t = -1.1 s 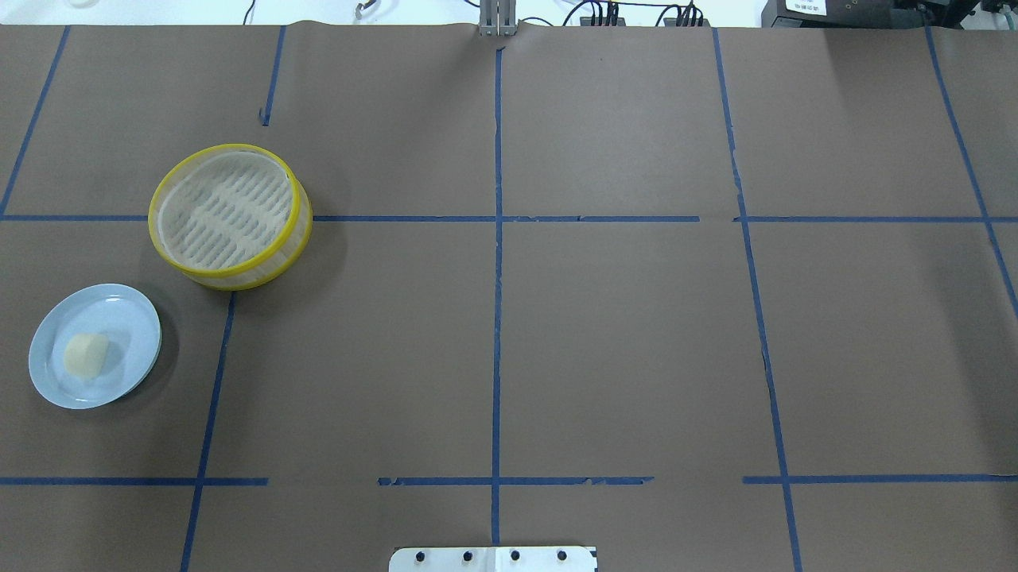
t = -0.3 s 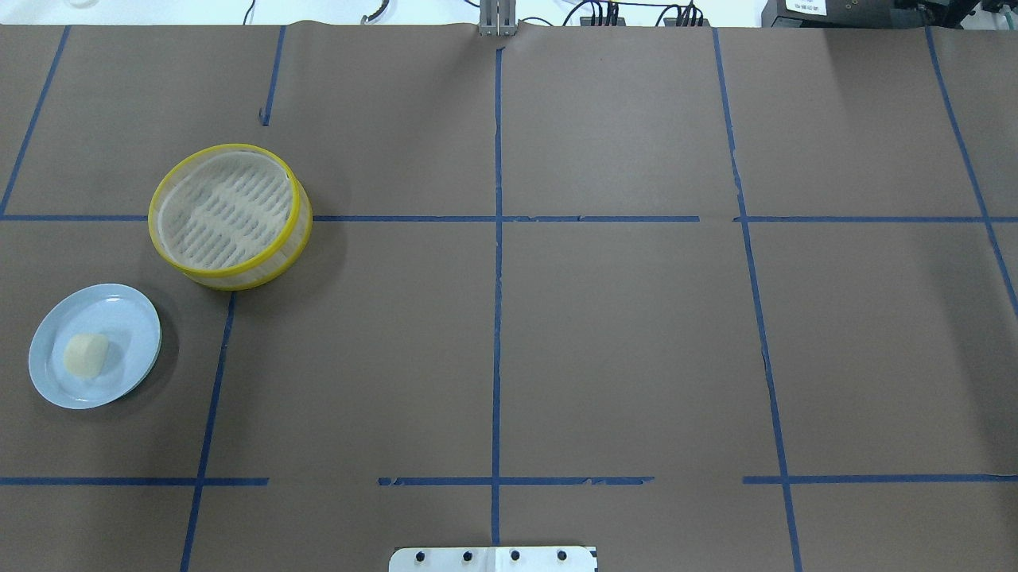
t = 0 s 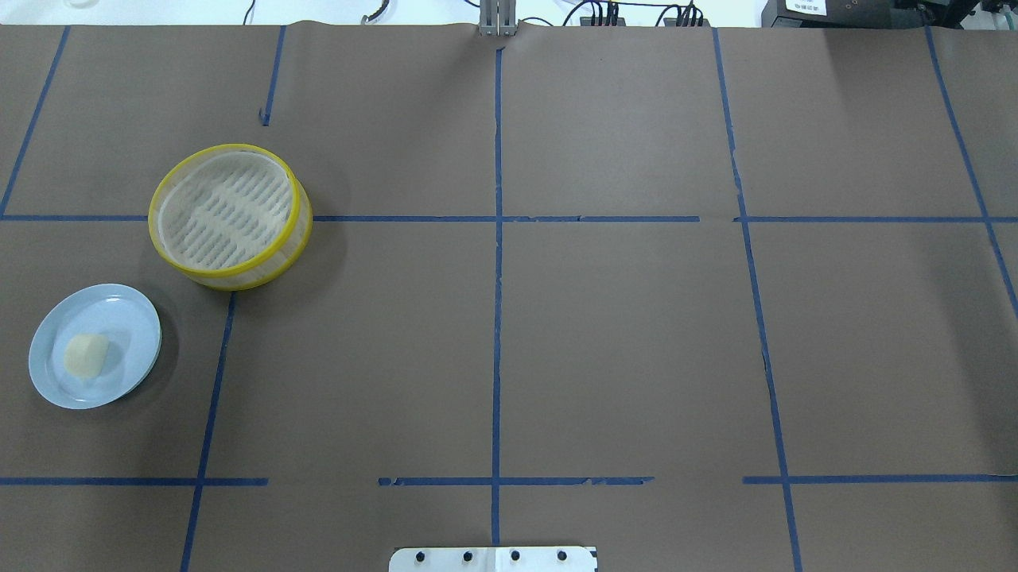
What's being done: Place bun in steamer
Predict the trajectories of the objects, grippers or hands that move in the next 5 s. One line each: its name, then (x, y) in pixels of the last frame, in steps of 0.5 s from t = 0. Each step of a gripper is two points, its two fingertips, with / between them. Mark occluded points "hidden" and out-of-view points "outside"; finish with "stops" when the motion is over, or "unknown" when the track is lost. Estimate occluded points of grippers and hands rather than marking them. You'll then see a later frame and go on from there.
white bun: (86, 356) (86, 356) (86, 356) (86, 356) (86, 356) (87, 357) (90, 355) (100, 344) (126, 289) (165, 203) (204, 200)
robot's left gripper: outside outside (33, 295)/(91, 293) (62, 327)/(115, 325) (61, 344)/(109, 342) (75, 349)/(107, 348) (81, 347)/(107, 347) (96, 337)/(120, 337) (114, 283)/(138, 283) (160, 192)/(184, 191) (201, 192)/(224, 192)

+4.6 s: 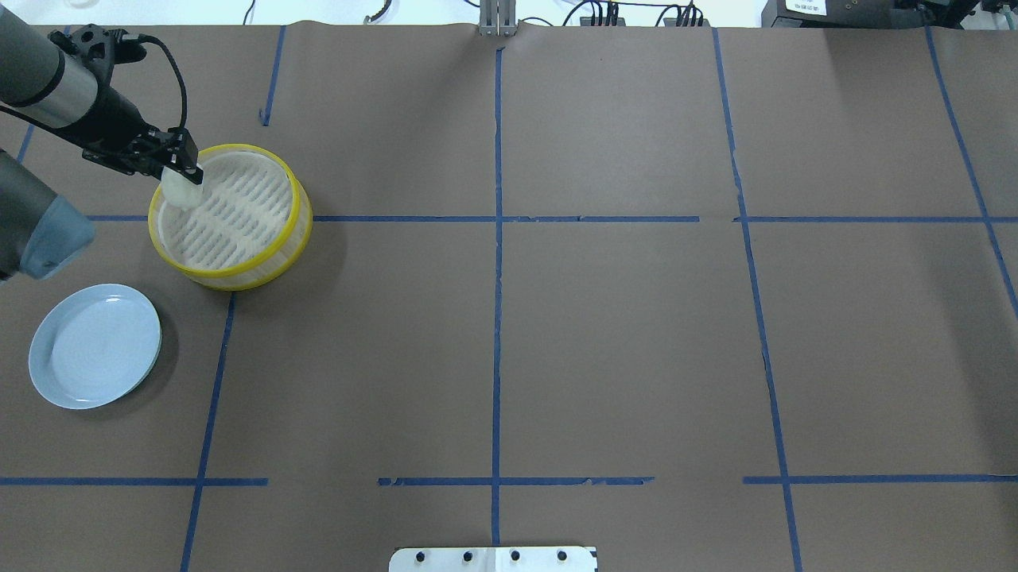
white bun: (181, 186) (214, 206) (223, 210) (229, 212) stops
robot's left gripper: (174, 181)/(198, 179) (207, 198)/(231, 198) (218, 210)/(244, 210) (207, 201)/(249, 202) (114, 135)/(174, 137) outside outside outside outside outside outside

